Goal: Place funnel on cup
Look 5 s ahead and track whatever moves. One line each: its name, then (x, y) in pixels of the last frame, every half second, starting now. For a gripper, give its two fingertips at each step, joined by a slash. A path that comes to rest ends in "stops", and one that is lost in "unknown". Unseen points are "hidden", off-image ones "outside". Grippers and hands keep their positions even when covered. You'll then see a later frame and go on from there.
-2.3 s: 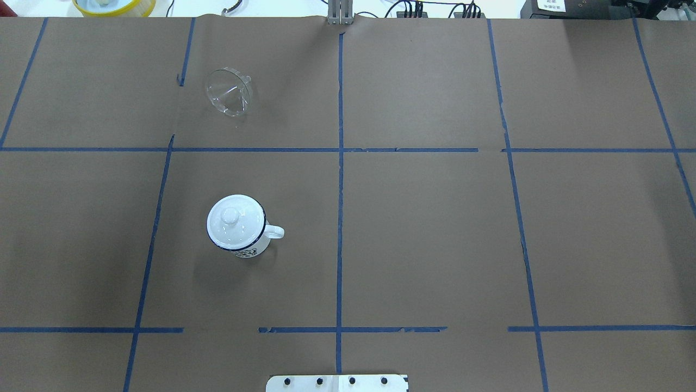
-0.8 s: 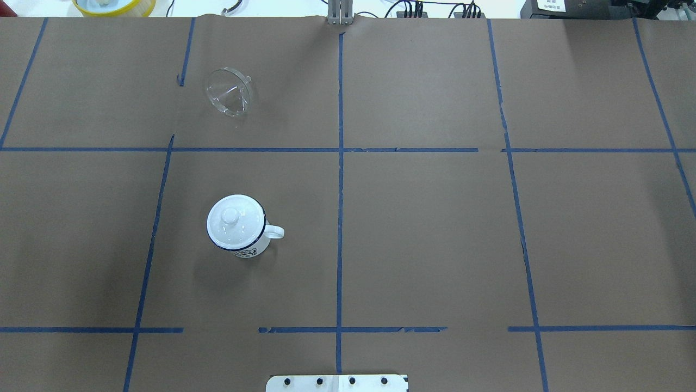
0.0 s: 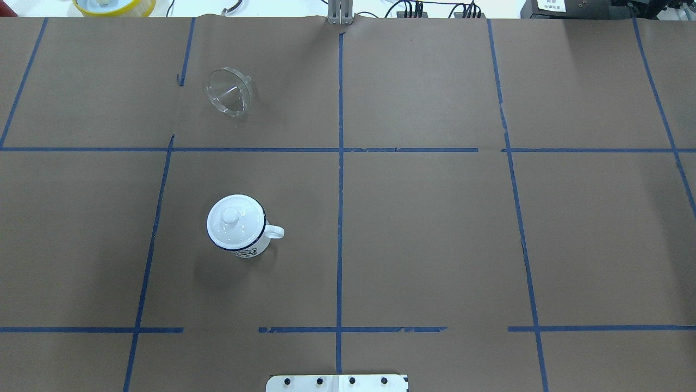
robot's left gripper: outside outside/(43, 126) (60, 168)/(111, 151) (109, 209)/(164, 188) (180, 234)/(231, 211) (203, 223)/(247, 206) (204, 219)/(244, 205) (210, 219)/(244, 207) (215, 220)/(243, 210) (221, 221)/(240, 214) (223, 221)/(240, 215)

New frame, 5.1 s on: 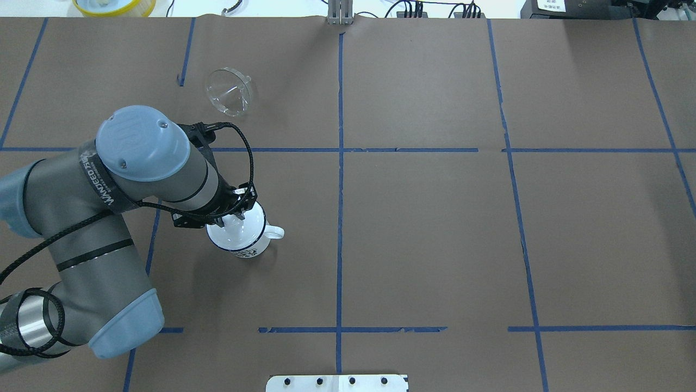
white enamel lid with knob: (236, 222) (184, 211) (132, 200) (102, 199) (142, 239) (164, 249) (170, 251) stops
robot's left gripper: (223, 219)/(240, 212) (194, 178)/(213, 170) (107, 165)/(128, 160) (81, 196)/(99, 191) (126, 237)/(143, 231) (150, 251)/(166, 245) (149, 250)/(176, 239) (124, 216)/(165, 195) (157, 152)/(187, 120) (192, 107)/(204, 69) (208, 92)/(213, 54)

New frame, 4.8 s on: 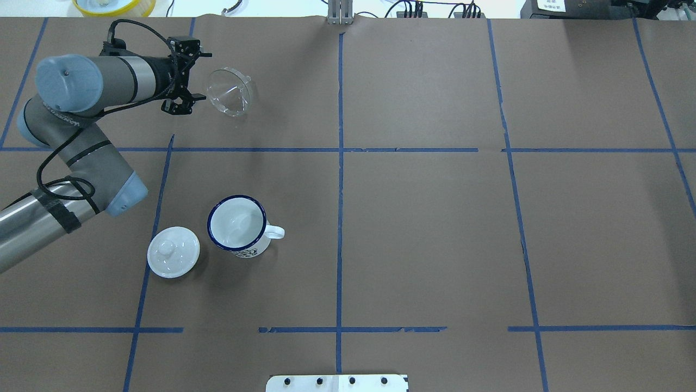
clear glass funnel: (229, 91) (229, 91) (230, 91) (235, 87) (229, 95) (207, 134) (203, 190) (204, 225) (216, 223) (227, 222) (234, 223)
robot's left gripper: (203, 96)/(208, 57) (217, 87)/(221, 51) (226, 80)/(228, 55) (237, 64)/(237, 62) (246, 66)/(247, 64) (218, 108)/(220, 106) (222, 190)/(224, 188) (231, 202)/(234, 201) (239, 196)/(241, 194) (246, 197)/(248, 195) (250, 208)/(252, 207)

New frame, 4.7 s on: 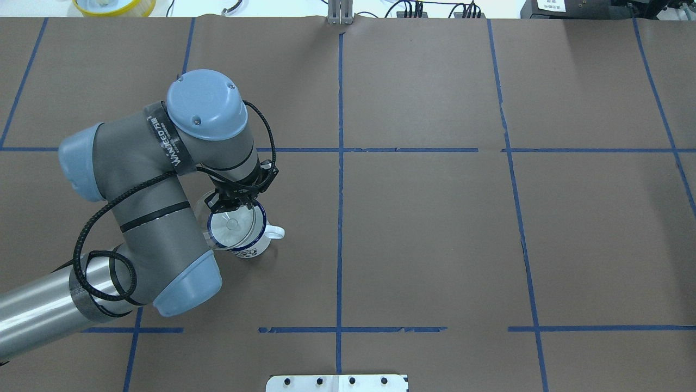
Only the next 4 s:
robot's left gripper: (248, 204)/(250, 203) (252, 208)/(254, 207) (255, 208)/(257, 207) (254, 209)/(259, 206) (219, 186)/(258, 168) (95, 103)/(146, 95) outside outside outside

